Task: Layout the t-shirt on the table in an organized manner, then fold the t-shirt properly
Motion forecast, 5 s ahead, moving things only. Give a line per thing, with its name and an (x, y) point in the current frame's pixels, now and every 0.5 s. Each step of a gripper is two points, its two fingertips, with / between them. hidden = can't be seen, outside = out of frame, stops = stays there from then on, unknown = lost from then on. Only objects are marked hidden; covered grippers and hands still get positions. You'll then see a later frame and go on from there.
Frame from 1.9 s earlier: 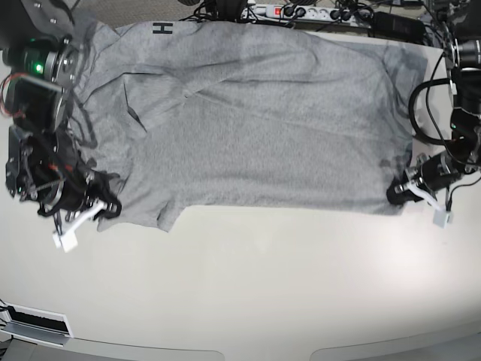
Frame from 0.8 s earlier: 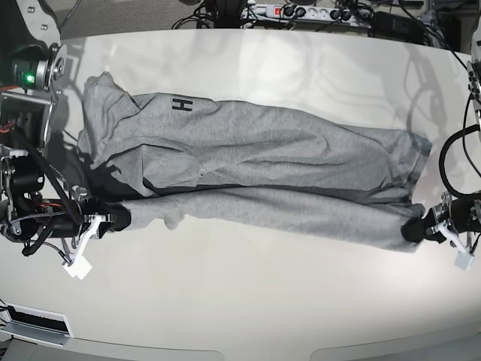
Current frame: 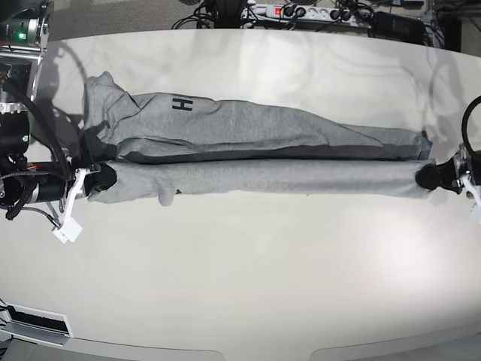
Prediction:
grey t-shirt: (236, 149) (236, 150) (236, 150) (236, 149) (236, 149) (235, 148) (233, 148) (227, 147) (210, 145) (204, 145) (202, 144)
robot's left gripper: (422, 172)/(421, 173) (420, 164)/(414, 168) (452, 177)/(444, 184) (463, 177)/(452, 182) (437, 159)/(423, 162) (423, 159)/(410, 162) (402, 163)/(400, 162) (393, 178)/(391, 177) (322, 186)/(321, 185) (283, 191)/(275, 183) (290, 188)/(290, 187)
robot's right gripper: (116, 179)/(114, 180) (119, 164)/(115, 166) (119, 193)/(118, 193) (134, 161)/(133, 161) (136, 136)/(136, 136) (139, 137)/(138, 137) (139, 135)/(139, 135) (141, 135)/(140, 136) (141, 135)/(140, 136) (141, 135)/(140, 135) (142, 148)/(141, 148)

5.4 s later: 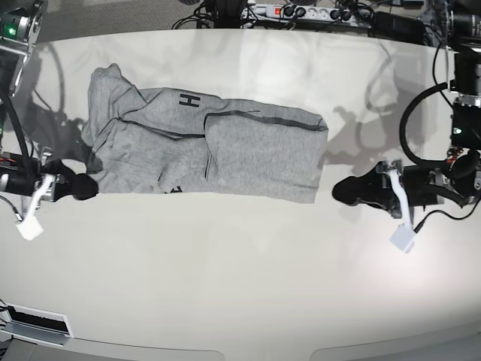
grey t-shirt: (200, 144) (200, 144) (200, 144) (200, 142) (163, 148) (161, 154) (205, 160) (241, 163) (247, 161) (247, 161) (255, 153)
robot's left gripper: (344, 188)/(343, 188) (363, 188)/(363, 188) (362, 186)/(362, 186) (361, 178)/(361, 178) (372, 184)/(372, 184) (372, 184)/(372, 184) (372, 184)/(372, 184) (371, 186)/(370, 186) (340, 163)/(340, 162) (291, 83)/(291, 82) (319, 113)/(319, 113)
robot's right gripper: (95, 193)/(95, 193) (83, 138)/(62, 133) (117, 140)/(104, 129) (132, 131)/(129, 130) (91, 158)/(89, 159) (124, 168)/(119, 170) (236, 178)/(231, 182) (327, 192)/(309, 222) (257, 229)/(257, 230) (211, 218)/(210, 219) (217, 173)/(216, 174)

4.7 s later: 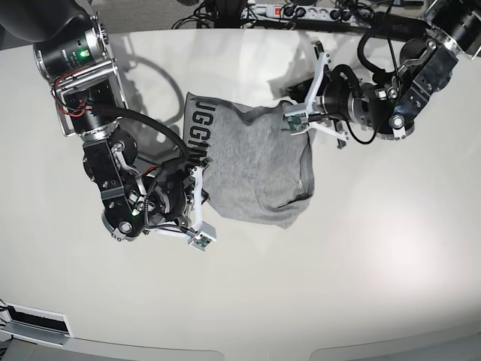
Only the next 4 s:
grey t-shirt: (248, 161) (259, 147) (258, 145) (256, 142) stops
robot's left gripper: (299, 91)/(299, 90) (325, 138)/(325, 138) (310, 163)/(310, 163) (322, 160)/(322, 159) (359, 100)/(358, 100) (388, 1)/(388, 0) outside outside (322, 13)/(322, 13)
robot's right gripper: (209, 192)/(208, 193) (226, 149)/(225, 149) (223, 133)/(223, 134) (192, 156)/(191, 156) (130, 118)/(129, 119) (117, 18)/(116, 19) outside outside outside

